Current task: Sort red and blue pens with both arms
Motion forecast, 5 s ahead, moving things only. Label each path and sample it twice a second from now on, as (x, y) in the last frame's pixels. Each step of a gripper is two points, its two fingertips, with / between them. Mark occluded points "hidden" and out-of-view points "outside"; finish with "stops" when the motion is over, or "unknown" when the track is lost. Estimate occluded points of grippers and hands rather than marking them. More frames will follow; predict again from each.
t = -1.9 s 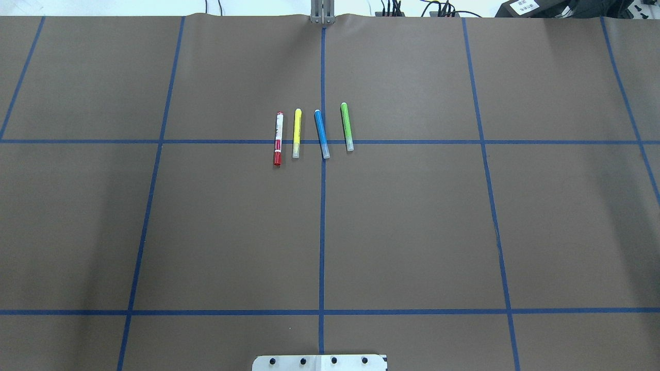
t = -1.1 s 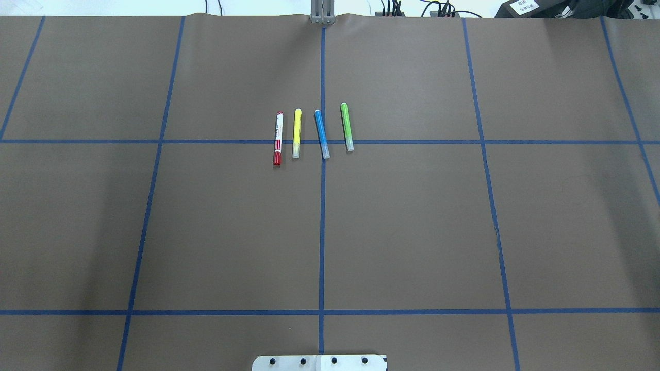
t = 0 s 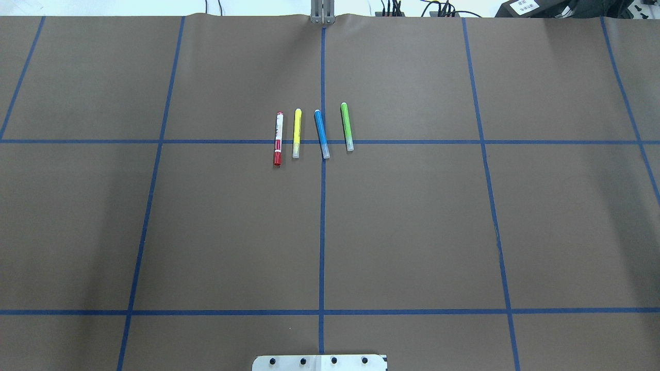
robot's left gripper: outside outside outside (14, 98)/(53, 115) (127, 114)/(167, 126) (224, 132)/(260, 136) (253, 142)/(287, 143) (257, 153)/(284, 153) (263, 156)/(285, 156) (269, 158)/(287, 158) (270, 159)/(283, 159)
robot's right gripper: outside outside outside outside outside (656, 144)/outside (650, 145)/outside stops

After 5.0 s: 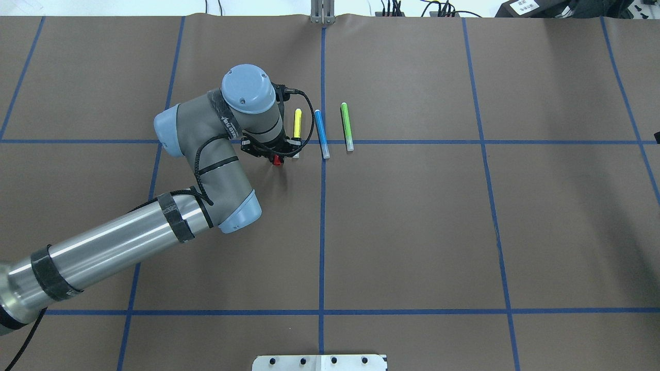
red and white marker: (278, 138) (272, 125) (234, 92) (191, 70) (149, 47) (110, 27) (101, 25) stops
robot's left gripper: (270, 159)/(283, 159) (274, 150)/(281, 150) (229, 116)/(237, 115) (169, 80)/(177, 80) (133, 59)/(141, 59) (100, 52)/(108, 52) (92, 49)/(100, 49) stops
robot's right gripper: (649, 146)/outside (649, 145)/outside (634, 122)/outside (567, 101)/(601, 100) (530, 105)/(566, 106) (450, 110)/(489, 110) (382, 130)/(421, 128) (336, 144)/(373, 139) (312, 150)/(347, 144) (308, 154)/(339, 148) (312, 155)/(337, 150)

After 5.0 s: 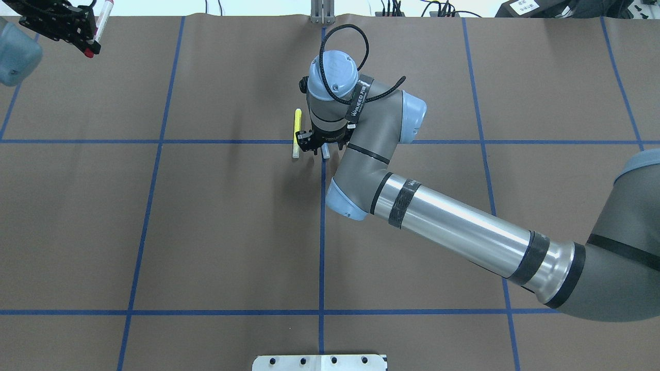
red and white marker: (100, 27) (100, 27) (100, 28) (100, 28) (99, 27) (67, 27) (36, 28) hidden hidden hidden hidden
blue pen: (322, 134) (322, 134) (322, 134) (322, 133) (321, 127) (354, 103) (424, 93) (536, 110) (630, 125) hidden hidden
robot's left gripper: (91, 52)/(99, 52) (91, 52)/(98, 52) (90, 52)/(98, 52) (90, 52)/(98, 52) (90, 52)/(98, 52) (67, 51)/(75, 51) outside/(2, 55) outside outside outside outside
robot's right gripper: (312, 155)/(337, 150) (312, 154)/(331, 150) (315, 154)/(329, 151) (317, 154)/(329, 152) (315, 149)/(321, 148) (328, 129)/(335, 128) (415, 108)/(422, 108) (528, 125)/(536, 125) (654, 152)/outside outside outside

